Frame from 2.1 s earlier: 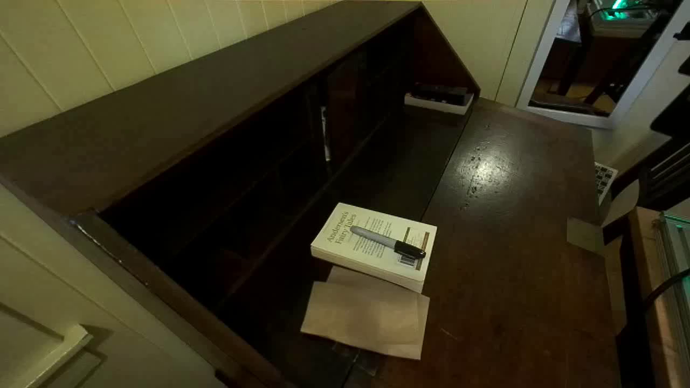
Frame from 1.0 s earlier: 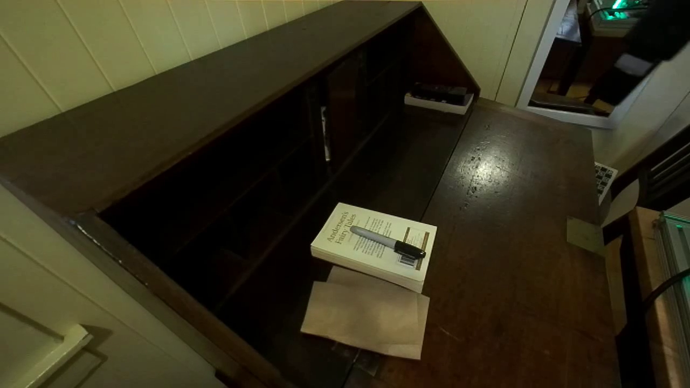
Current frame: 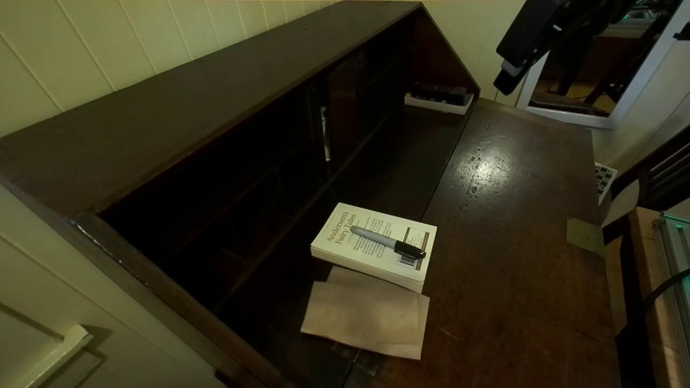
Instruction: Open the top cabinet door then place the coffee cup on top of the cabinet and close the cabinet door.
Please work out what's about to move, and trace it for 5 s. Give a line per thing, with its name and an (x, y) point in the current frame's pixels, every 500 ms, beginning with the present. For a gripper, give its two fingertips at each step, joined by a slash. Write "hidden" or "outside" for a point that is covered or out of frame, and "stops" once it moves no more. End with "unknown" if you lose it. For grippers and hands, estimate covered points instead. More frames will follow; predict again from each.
gripper: (555, 61)/(501, 86) (549, 60)/(495, 82) (472, 74)/(425, 93) (411, 76)/(369, 94) (379, 95)/(338, 113) (381, 94)/(340, 111) (389, 103)/(348, 117) (383, 107)/(342, 117) (376, 113)/(335, 119) (367, 109)/(326, 112) (363, 111)/(323, 111)

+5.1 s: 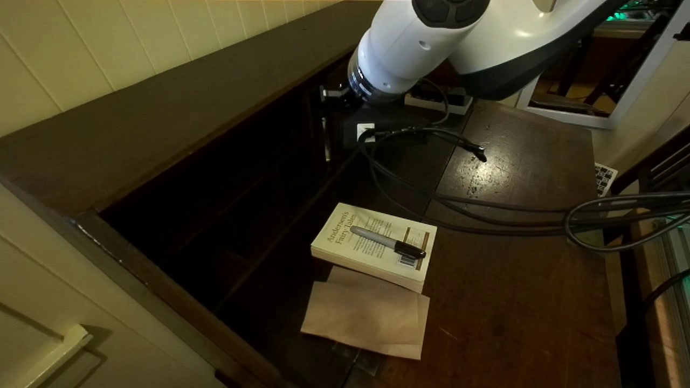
dark wooden cabinet door: (344, 108) (344, 108) (344, 108) (350, 109) (356, 110) (363, 111) (372, 109) (379, 107) (384, 103) stops
gripper: (363, 111)/(323, 111) (362, 111)/(322, 110) (362, 113)/(323, 112) (368, 111)/(329, 112) (384, 111)/(345, 115) (403, 102)/(363, 110) (420, 100)/(380, 110) (442, 82)/(400, 95) (455, 70)/(413, 83) (451, 72)/(408, 84) (441, 80)/(397, 89)

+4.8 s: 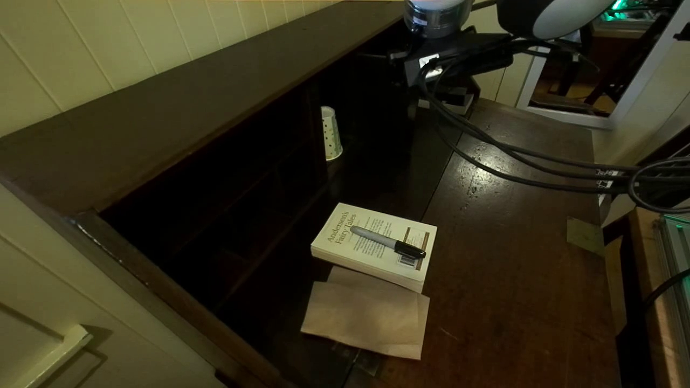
gripper: (447, 75)/(403, 86) (428, 93)/(386, 97) (411, 109)/(373, 105) (394, 110)/(358, 100) (378, 113)/(344, 99) (368, 120)/(335, 105) (358, 123)/(334, 112) (361, 124)/(332, 109) (361, 124)/(329, 106) (356, 128)/(330, 112) (350, 127)/(329, 115)

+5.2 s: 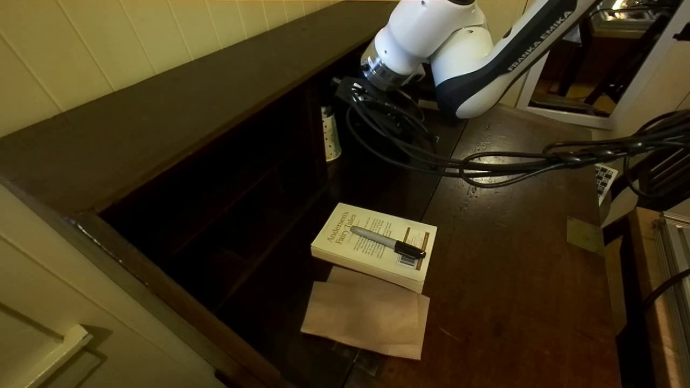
speckled paper cup: (326, 134) (326, 134) (327, 135) (341, 139) (358, 141) (362, 143) (379, 153) (396, 160) (414, 159) (424, 151) (424, 130)
gripper: (347, 126)/(329, 115) (336, 118)/(333, 116) (336, 120)/(334, 119) (359, 129)/(357, 128) (374, 120)/(372, 119) (377, 122)/(375, 121) (391, 130)/(388, 130) (415, 136)/(413, 136) (433, 132)/(430, 132) (451, 130)/(449, 130) (458, 118)/(455, 118)

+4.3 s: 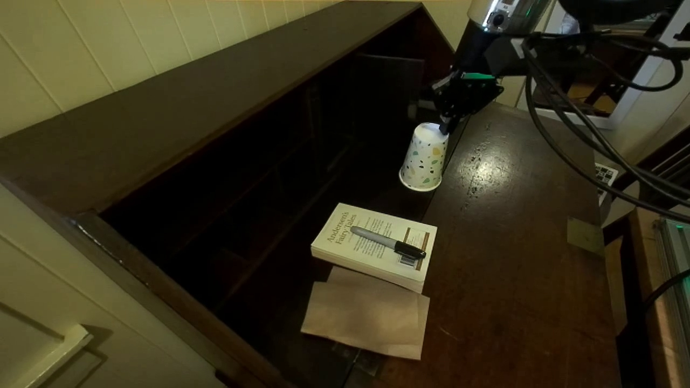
speckled paper cup: (425, 157) (424, 137) (423, 116) (417, 84) (398, 40) (370, 17) (358, 9) (355, 6) (351, 4) (344, 6) (335, 9)
gripper: (445, 131)/(442, 131) (458, 122)/(455, 122) (456, 106)/(453, 105) (447, 58)/(444, 57) (430, 8)/(427, 7) outside outside outside outside outside outside

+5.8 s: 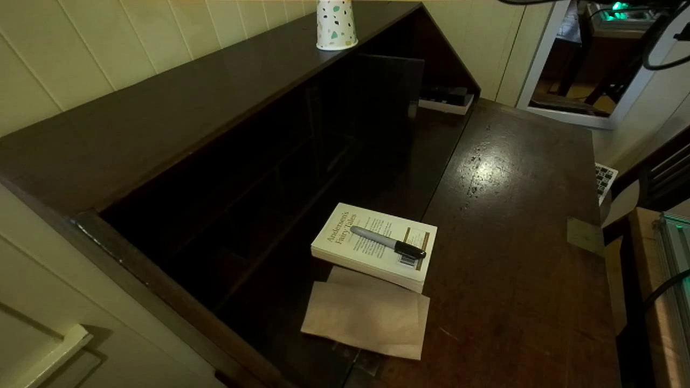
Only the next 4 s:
dark wooden cabinet door: (387, 101) (387, 101) (387, 101) (387, 101) (387, 101) (386, 102) (372, 108) (362, 111) (361, 111)
gripper: outside outside outside (422, 3)/(393, 3) (420, 39)/(396, 47) (412, 63)/(390, 71) (387, 75)/(364, 74) (367, 80)/(345, 71) (378, 62)/(353, 56)

